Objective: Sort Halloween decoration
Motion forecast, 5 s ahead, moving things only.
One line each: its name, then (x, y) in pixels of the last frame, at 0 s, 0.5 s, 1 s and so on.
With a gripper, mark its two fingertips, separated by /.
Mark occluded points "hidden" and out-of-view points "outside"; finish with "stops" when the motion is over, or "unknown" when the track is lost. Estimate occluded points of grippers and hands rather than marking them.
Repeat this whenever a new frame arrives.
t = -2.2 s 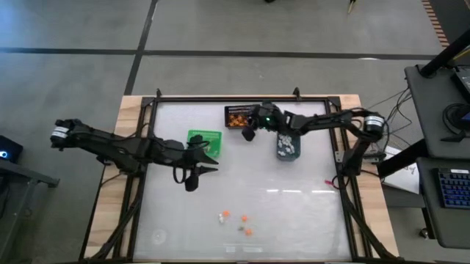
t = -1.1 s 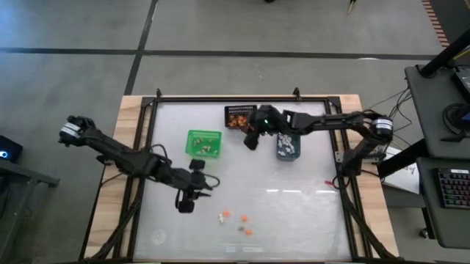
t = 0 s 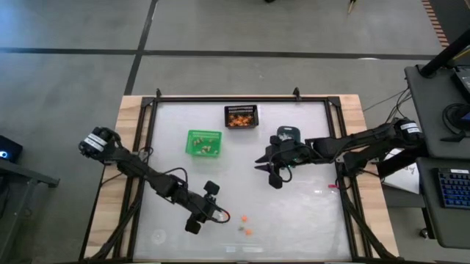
small white ghost decoration: (221, 218) (221, 218) (221, 218) (221, 218) (221, 216) (222, 209) (225, 196) (226, 191) (229, 189) (231, 188) (232, 188)
robot's left gripper: (220, 213)/(217, 219) (222, 214)/(219, 220) (222, 214)/(219, 220) (221, 216)/(221, 218) (222, 217)/(222, 217) (225, 210)/(225, 211) (226, 197)/(226, 197) (227, 190)/(227, 190) stops
robot's right gripper: (255, 167)/(255, 163) (255, 168)/(255, 163) (255, 168)/(255, 164) (255, 167)/(255, 164) (255, 174)/(255, 170) (249, 193)/(248, 189) (237, 202)/(235, 193) (233, 194)/(232, 182) (232, 191)/(232, 184) stops

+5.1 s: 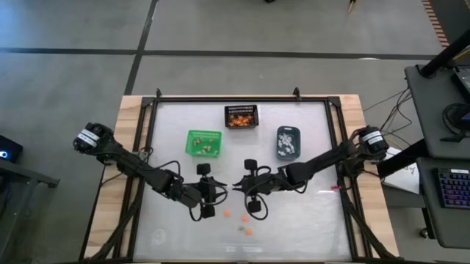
small white ghost decoration: (233, 188) hidden hidden hidden hidden (285, 139) stops
robot's left gripper: (227, 187)/(227, 191) (223, 184)/(224, 191) (223, 184)/(224, 191) (223, 187)/(223, 195) (220, 198)/(219, 206) (221, 202)/(221, 215) (225, 208)/(227, 221) (226, 208)/(229, 219) stops
robot's right gripper: (233, 187)/(233, 186) (265, 144)/(265, 143) (286, 135)/(287, 134) (284, 137)/(288, 133) (278, 140)/(283, 136) (277, 147)/(281, 142) (275, 157)/(279, 151) (273, 160)/(277, 154) stops

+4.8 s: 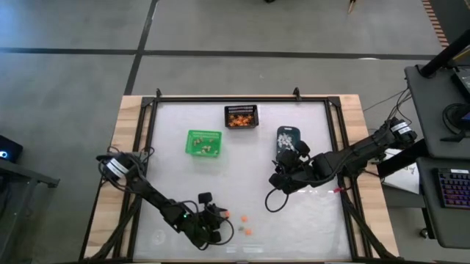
small orange pumpkin decoration: (226, 213) (225, 213) (225, 213) (226, 213) (226, 209) (227, 201) (228, 186) (232, 133) hidden hidden hidden
robot's left gripper: (227, 211)/(229, 216) (227, 209)/(228, 215) (228, 209)/(230, 215) (227, 207)/(230, 216) (228, 211)/(228, 212) (228, 211)/(228, 211) (231, 186)/(231, 187) (235, 136)/(235, 137) (236, 110)/(236, 111) (240, 115)/(241, 116) (242, 117)/(243, 121)

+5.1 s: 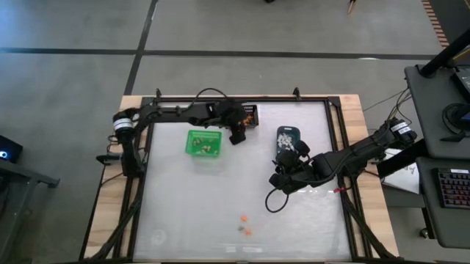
robot's left gripper: (243, 120)/(244, 125) (240, 144)/(241, 148) (231, 165)/(232, 169) (228, 191)/(228, 196) (228, 194)/(228, 198) (220, 185)/(221, 189) (217, 193)/(218, 198) stops
robot's right gripper: (274, 161)/(277, 156) (267, 170)/(269, 164) (260, 180)/(261, 174) (260, 194)/(260, 187) (252, 207)/(252, 200) (246, 221)/(245, 214) (243, 228)/(243, 221) (241, 233)/(240, 225) stops

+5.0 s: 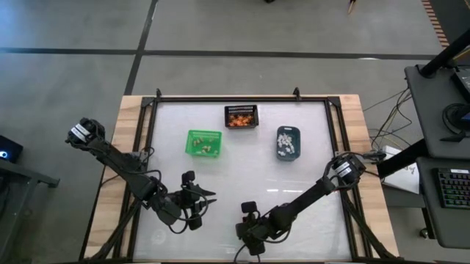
robot's left gripper: (215, 195)/(216, 199) (216, 195)/(216, 199) (209, 182)/(210, 187) (198, 171)/(200, 175) (197, 166)/(199, 170) (201, 171)/(202, 176) (207, 184)/(208, 189) (218, 209)/(218, 213) (226, 212)/(225, 216) (237, 216)/(236, 220) (246, 222)/(245, 226)
robot's right gripper: (241, 230)/(241, 226) (238, 229)/(238, 226) (220, 197)/(220, 195) (209, 147)/(209, 145) (209, 139)/(211, 136) (212, 150)/(215, 144) (228, 178)/(229, 171) (240, 199)/(240, 191) (250, 199)/(251, 192) (265, 193)/(265, 186) (269, 194)/(269, 187)

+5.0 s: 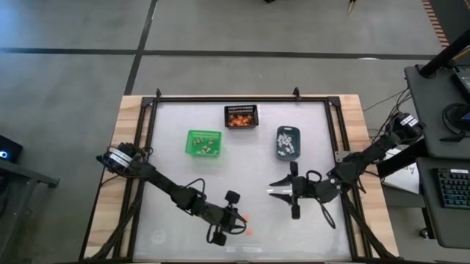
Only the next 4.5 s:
robot's left gripper: (246, 222)/(245, 226) (247, 219)/(246, 224) (248, 214)/(246, 221) (247, 214)/(245, 221) (247, 216)/(246, 219) (247, 216)/(246, 218) (247, 216)/(247, 216) (241, 214)/(241, 214) (240, 217)/(240, 217) (243, 218)/(243, 218)
robot's right gripper: (269, 194)/(269, 187) (273, 194)/(272, 187) (273, 194)/(273, 187) (273, 194)/(273, 187) (273, 194)/(273, 187) (273, 194)/(273, 187) (273, 194)/(273, 186) (267, 199)/(268, 196) (258, 217)/(259, 215) (253, 218)/(257, 215)

